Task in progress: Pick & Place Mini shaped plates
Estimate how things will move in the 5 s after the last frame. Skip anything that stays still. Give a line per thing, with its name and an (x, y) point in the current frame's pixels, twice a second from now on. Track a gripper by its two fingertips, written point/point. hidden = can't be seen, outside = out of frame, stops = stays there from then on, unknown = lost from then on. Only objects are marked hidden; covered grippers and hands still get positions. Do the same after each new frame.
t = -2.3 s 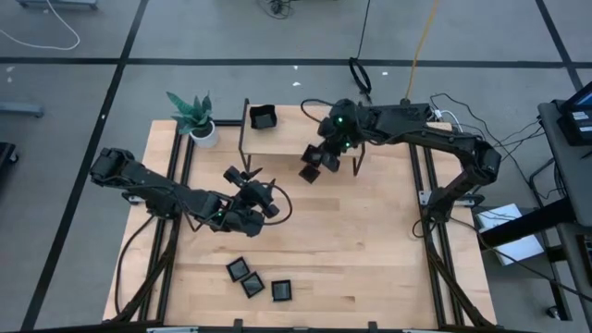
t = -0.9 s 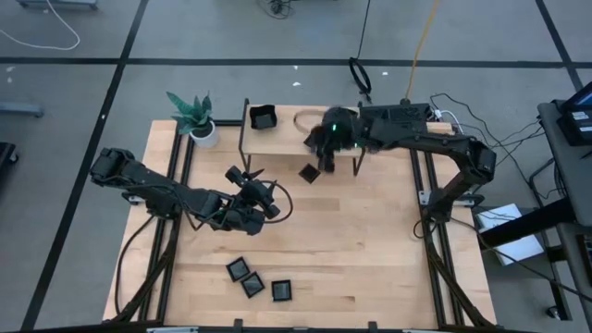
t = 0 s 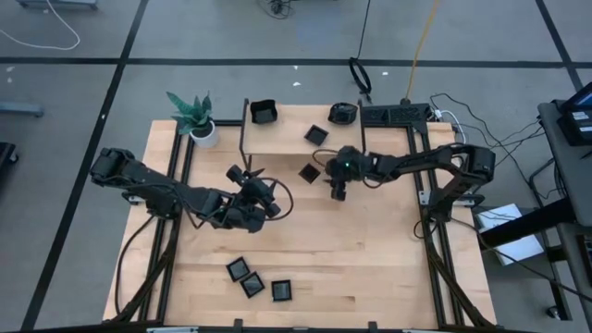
small black square plate: (309, 173) (309, 173) (309, 173) (309, 173) (310, 173) (313, 174) (317, 175) (318, 175) (318, 175) (332, 190) (336, 193)
robot's left gripper: (266, 168)/(277, 179) (268, 170)/(279, 181) (276, 176)/(285, 188) (309, 186)/(313, 195) (301, 181)/(302, 182) (300, 173)/(300, 173) (313, 198)/(314, 198) (304, 179)/(304, 179) (306, 171)/(306, 171) (322, 196)/(322, 196) (327, 228)/(327, 228)
robot's right gripper: (322, 180)/(323, 172) (318, 189)/(319, 180) (313, 210)/(312, 200) (337, 221)/(334, 209) (344, 226)/(341, 214) stops

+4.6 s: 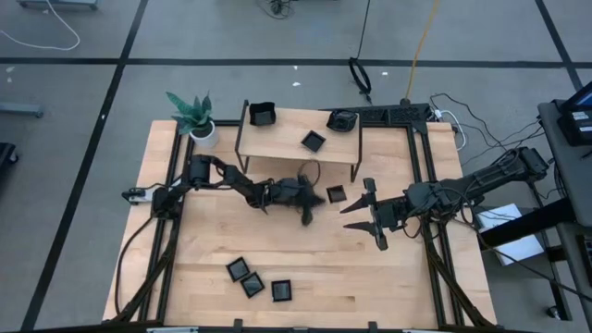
small black square plate: (336, 193) (336, 193) (336, 193) (336, 194) (338, 205) (341, 217) (343, 218) (343, 219) (343, 218) (341, 211) (339, 201)
robot's left gripper: (324, 207)/(324, 208) (329, 226)/(329, 226) (327, 212)/(326, 221) (321, 213)/(320, 224) stops
robot's right gripper: (343, 226)/(341, 213) (344, 220)/(342, 208) (341, 207)/(340, 193) (342, 206)/(341, 192) (347, 223)/(345, 210) (345, 223)/(343, 208) (344, 226)/(341, 209) (345, 227)/(342, 212) (344, 225)/(342, 212) (344, 218)/(341, 203) (343, 209)/(340, 193)

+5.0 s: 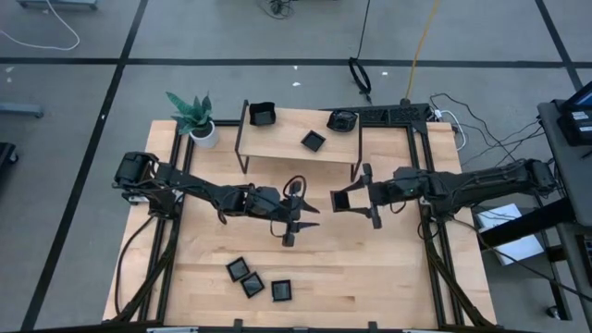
small black square plate: (339, 201) (341, 212) (341, 212) (341, 212) (341, 212) (341, 212) (340, 213) (311, 166) (304, 114) (313, 126) (314, 135)
robot's left gripper: (321, 213)/(319, 224) (321, 209)/(319, 218) (323, 204)/(323, 213) (336, 210)/(335, 216) (341, 208)/(340, 214) (338, 208)/(337, 211) (336, 209)/(336, 209) (301, 164)/(301, 164) (295, 111)/(295, 111) (305, 122)/(305, 123) (306, 135)/(306, 135)

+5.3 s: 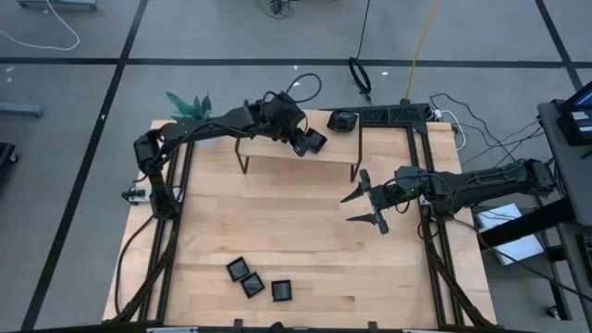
robot's left gripper: (306, 136)/(307, 136) (305, 136)/(308, 138) (305, 124)/(309, 134) (292, 120)/(295, 130) (280, 135)/(280, 135) (276, 136)/(276, 137) (267, 172)/(267, 172) (246, 249)/(246, 249) (238, 255)/(241, 261) (235, 261)/(237, 266) (235, 261)/(237, 266)
robot's right gripper: (346, 219)/(341, 203) (346, 219)/(341, 203) (345, 216)/(341, 200) (324, 154)/(325, 149) (300, 134)/(300, 134) (299, 136)/(299, 136) (321, 151)/(321, 151) (348, 198)/(348, 198) (347, 200)/(346, 192) stops

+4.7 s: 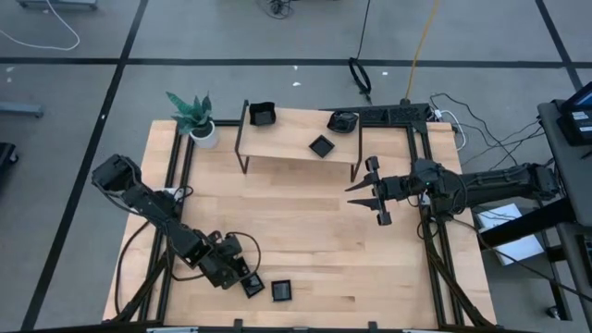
small black square plate: (238, 269) (238, 269) (238, 269) (238, 269) (238, 269) (241, 268) (255, 242) (280, 198) (301, 177) (313, 172) (314, 171)
robot's left gripper: (235, 261)/(237, 266) (235, 261)/(237, 265) (237, 260)/(239, 264) (237, 258)/(239, 263) (237, 259)/(239, 263) (238, 262)/(238, 262) (247, 244)/(247, 244) (274, 190)/(274, 190) (291, 171)/(291, 171) (310, 172)/(310, 172) (308, 169)/(308, 169)
robot's right gripper: (348, 200)/(346, 191) (348, 200)/(346, 191) (348, 200)/(346, 191) (348, 200)/(346, 191) (348, 200)/(346, 191) (348, 200)/(346, 191) (348, 200)/(346, 191) (342, 194)/(341, 185) (325, 185)/(327, 175) (321, 184)/(323, 174) (322, 177)/(324, 170)

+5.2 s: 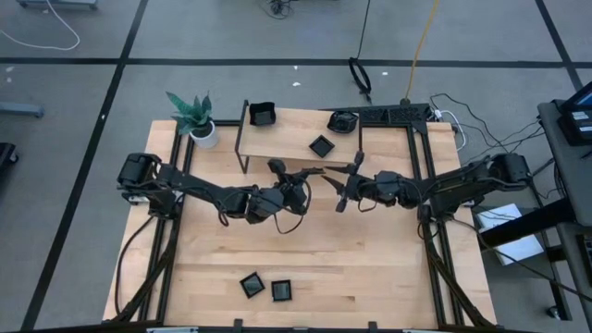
small black square plate: (314, 171) (314, 172) (318, 162) (323, 152) (326, 142) (325, 139) (323, 141) (322, 143) stops
robot's left gripper: (308, 170)/(308, 170) (310, 172)/(310, 172) (313, 175)/(313, 177) (303, 165)/(313, 178) (292, 180)/(302, 194) (279, 172)/(291, 184) (279, 173)/(292, 185) (279, 173)/(292, 185) (279, 173)/(292, 185) (283, 177)/(294, 190) (270, 237)/(273, 253)
robot's right gripper: (322, 174)/(324, 168) (321, 173)/(323, 169) (322, 171)/(322, 171) (323, 165)/(323, 164) (331, 133)/(331, 133) (331, 135)/(331, 135) (329, 136)/(329, 136) (327, 138)/(327, 138) (326, 140)/(327, 139) (324, 141)/(325, 138) (324, 166)/(324, 161)

